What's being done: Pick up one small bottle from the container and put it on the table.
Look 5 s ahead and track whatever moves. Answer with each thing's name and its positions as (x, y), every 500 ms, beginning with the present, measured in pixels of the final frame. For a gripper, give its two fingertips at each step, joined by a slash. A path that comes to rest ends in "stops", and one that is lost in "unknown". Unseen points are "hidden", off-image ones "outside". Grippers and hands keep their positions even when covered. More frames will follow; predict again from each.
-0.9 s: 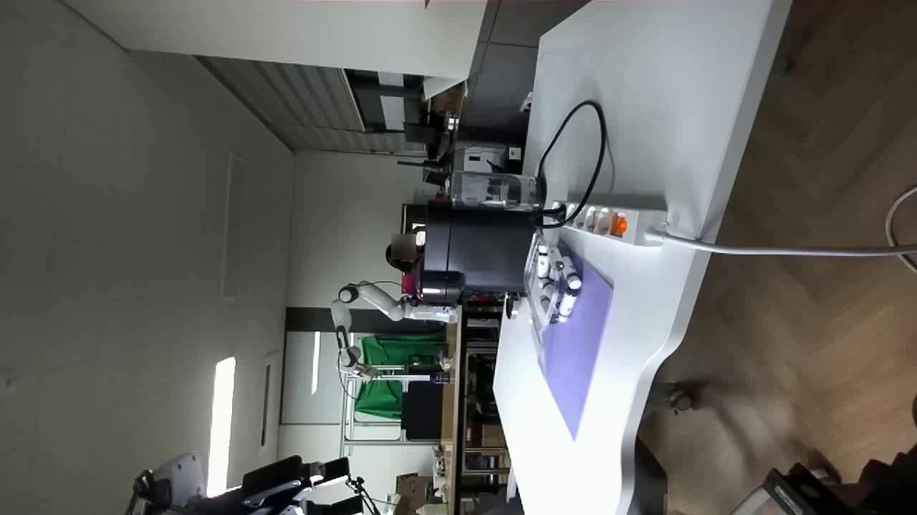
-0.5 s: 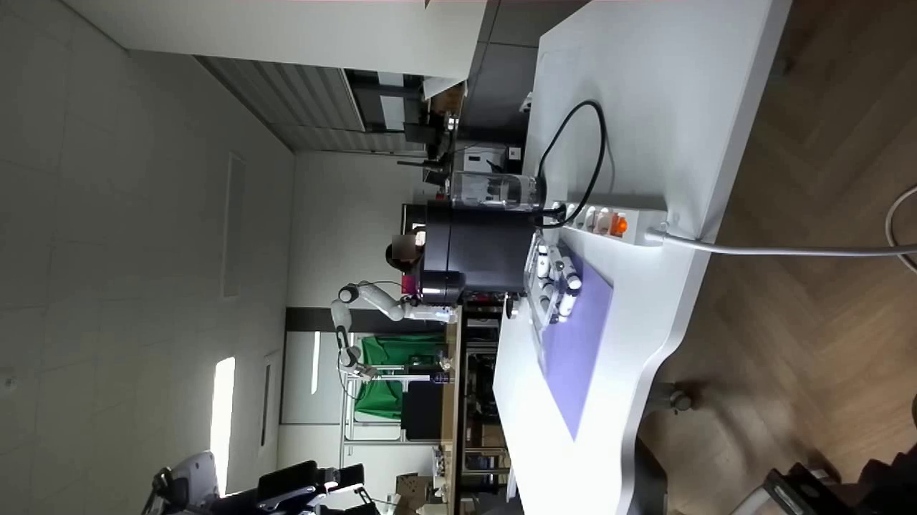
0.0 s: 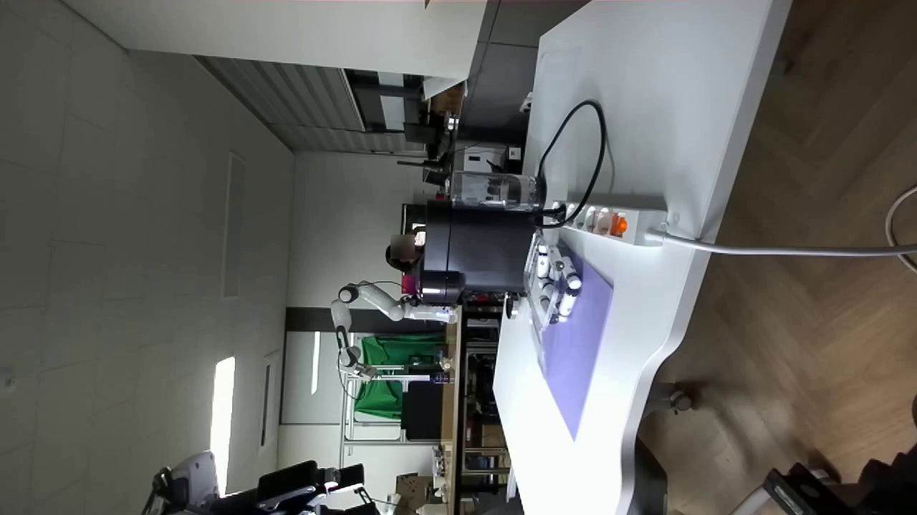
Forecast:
gripper: (362, 472)/(374, 508) (359, 430)/(370, 472) (388, 360)/(395, 411) (404, 291)/(408, 343) (405, 290)/(409, 343) (406, 292)/(410, 344) (412, 277)/(416, 328) (442, 255)/(446, 302) (470, 243)/(474, 285) (487, 238)/(491, 275) (486, 238)/(490, 274)

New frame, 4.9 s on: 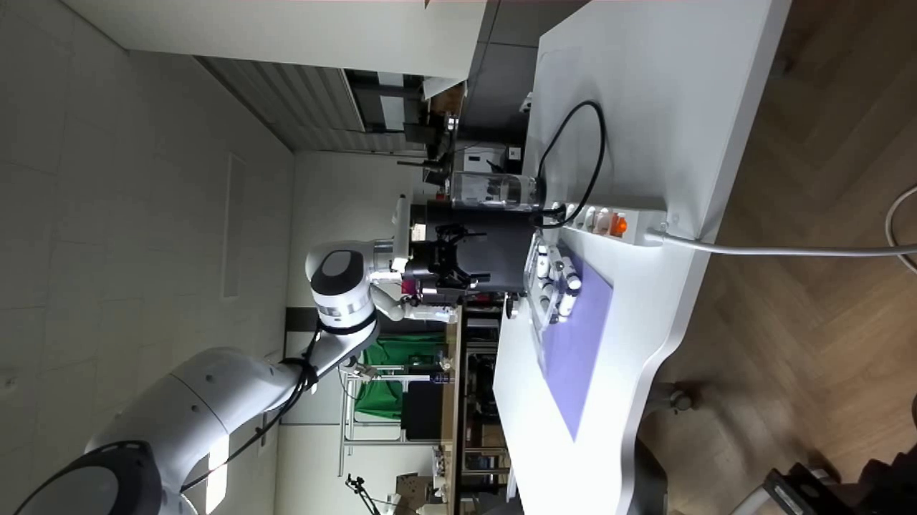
small white bottle: (543, 266) (543, 266) (543, 266) (543, 266) (543, 266) (544, 267) (542, 267) (523, 270) (503, 307) (516, 377) (529, 425)
gripper: (486, 238)/(490, 274) (492, 241)/(500, 270) (514, 256)/(523, 281) (530, 259)/(542, 283) (533, 257)/(547, 280) (542, 258)/(555, 278) (548, 261)/(553, 270) (528, 262)/(532, 270) (503, 294)/(505, 305) (534, 388)/(534, 400) (540, 421)/(537, 432)

